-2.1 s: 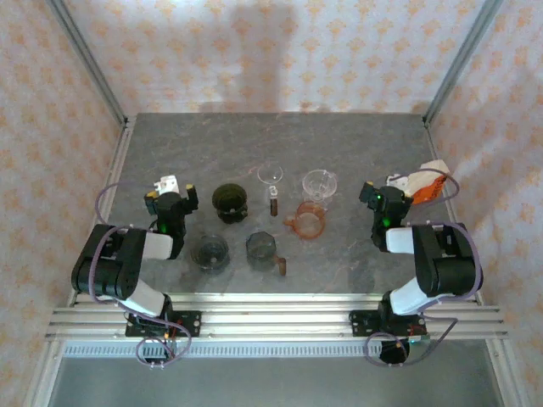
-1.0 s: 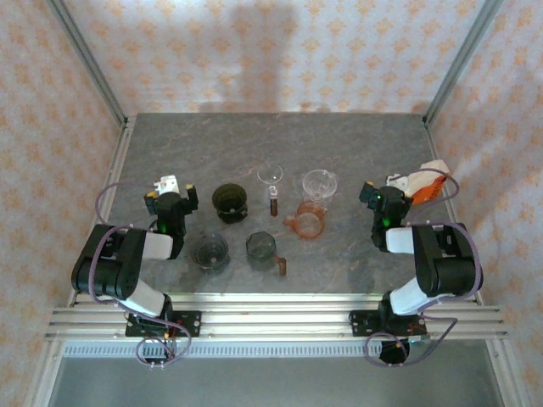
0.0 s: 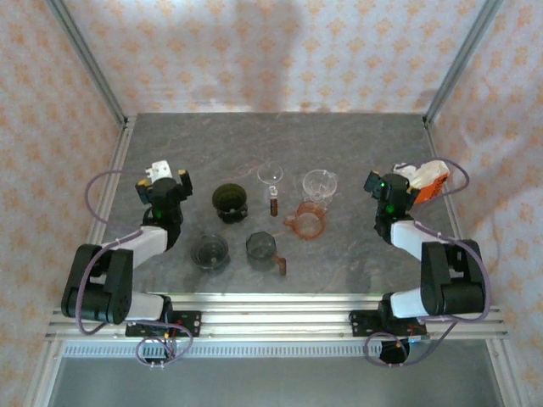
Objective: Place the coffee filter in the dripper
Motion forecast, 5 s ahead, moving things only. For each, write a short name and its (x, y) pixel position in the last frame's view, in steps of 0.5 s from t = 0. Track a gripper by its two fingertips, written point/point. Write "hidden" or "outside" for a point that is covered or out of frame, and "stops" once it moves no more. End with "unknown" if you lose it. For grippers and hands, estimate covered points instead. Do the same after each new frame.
smoky grey dripper: (210, 253) (210, 253) (210, 253) (210, 253) (210, 253) (210, 253) (204, 253) (206, 240) (238, 234) (256, 237) (257, 238)
robot's left gripper: (147, 181)/(178, 173) (123, 191)/(141, 164) (146, 179)/(163, 154) (167, 217)/(188, 196) (162, 226)/(184, 205) (159, 226)/(182, 206) (158, 225)/(181, 205) (153, 222)/(176, 202) (153, 222)/(176, 201) (155, 224)/(178, 203) (157, 224)/(180, 204)
robot's right gripper: (379, 175)/(407, 186) (398, 166)/(418, 190) (340, 179)/(367, 193) (251, 204)/(273, 199) (215, 241)/(232, 233) (217, 243)/(227, 237) (216, 243)/(216, 243) (218, 230)/(219, 230) (253, 226)/(253, 226) (270, 230)/(270, 230) (271, 230)/(272, 230)

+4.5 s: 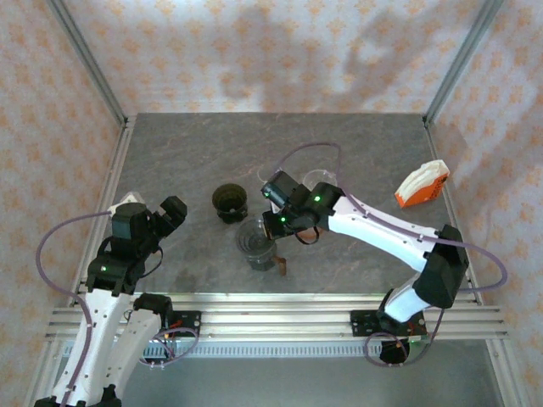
orange coffee filter pack: (423, 184) (423, 184) (423, 184) (423, 184) (423, 184) (423, 184) (423, 184) (423, 184) (417, 184) (392, 174) (358, 169)
white paper coffee filter: (423, 180) (423, 180) (423, 180) (423, 180) (423, 180) (423, 180) (423, 180) (423, 180) (417, 180) (393, 171) (360, 166)
robot's left gripper: (155, 224)/(178, 203) (157, 224)/(180, 204) (157, 224)/(180, 204) (174, 224)/(195, 206) (193, 230)/(215, 214) (194, 231)/(215, 215) (194, 232)/(216, 217) stops
robot's right gripper: (270, 230)/(270, 230) (271, 230)/(272, 230) (268, 232)/(279, 230) (293, 206)/(315, 207) (378, 175)/(396, 190) (402, 188)/(411, 198) (416, 184)/(425, 192) (420, 187)/(426, 193) (421, 193)/(421, 193) (398, 181)/(398, 181) (369, 176)/(369, 176)

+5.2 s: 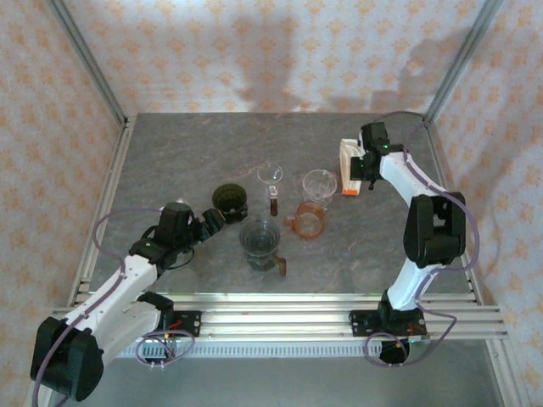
robot's right gripper: (362, 173)/(362, 173) (355, 172)/(366, 172) (357, 154)/(367, 156) (351, 157)/(356, 158) (350, 158)/(355, 159) (353, 158)/(353, 158) (353, 157)/(353, 157) (351, 156)/(356, 157) (349, 162)/(354, 162) stops

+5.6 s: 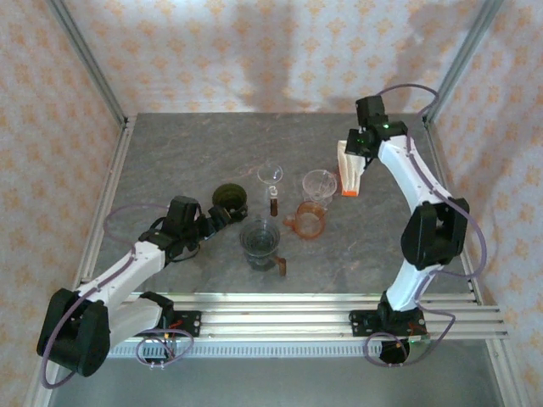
white paper coffee filter: (356, 161) (351, 160) (307, 200) (270, 231) (261, 234) stops
robot's left gripper: (203, 233)/(225, 217) (197, 217)/(219, 202) (192, 232)/(215, 216) (194, 234)/(217, 219) (197, 234)/(219, 220) (200, 234)/(221, 220) (209, 223)/(233, 217) (220, 233)/(247, 235) (217, 232)/(242, 234) (222, 229)/(249, 231) (222, 229)/(249, 231)
robot's right gripper: (361, 147)/(361, 147) (356, 149)/(356, 149) (296, 213)/(296, 213) (269, 221)/(269, 221) (255, 231)/(255, 231) (245, 232)/(260, 228) (268, 223)/(289, 217) (276, 222)/(297, 217) (269, 226)/(287, 220) (272, 225)/(280, 222) (273, 228)/(273, 228)

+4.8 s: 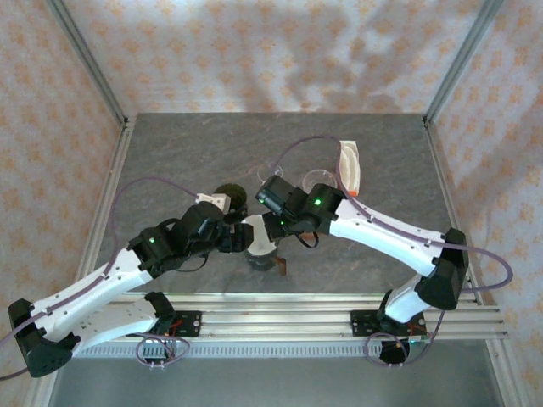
robot's right gripper: (275, 225)/(275, 225) (270, 228)/(270, 228) (272, 227)/(272, 227) (265, 227)/(284, 219) (260, 234)/(280, 225) (263, 237)/(282, 228) (264, 239)/(283, 230) (264, 238)/(284, 229) (271, 235)/(291, 228) (273, 234)/(287, 230) (274, 232)/(278, 231)

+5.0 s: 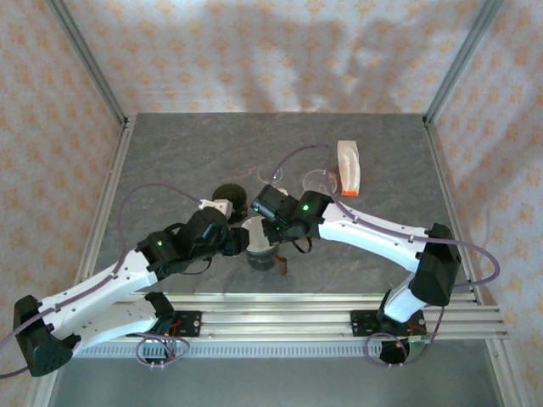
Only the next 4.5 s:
robot's left gripper: (230, 234)/(246, 235) (230, 235)/(246, 236) (230, 235)/(246, 236) (229, 235)/(247, 236) (230, 235)/(247, 235) (230, 235)/(247, 235) (229, 236)/(247, 236) (229, 236)/(247, 236) (225, 234)/(248, 234) (218, 224)/(242, 224)
robot's right gripper: (274, 232)/(278, 231) (273, 230)/(275, 230) (269, 233)/(288, 228) (273, 224)/(295, 219) (269, 234)/(286, 232) (270, 235)/(282, 233) (274, 235)/(278, 234) (267, 235)/(285, 233) (266, 234)/(288, 232) (270, 220)/(294, 217)

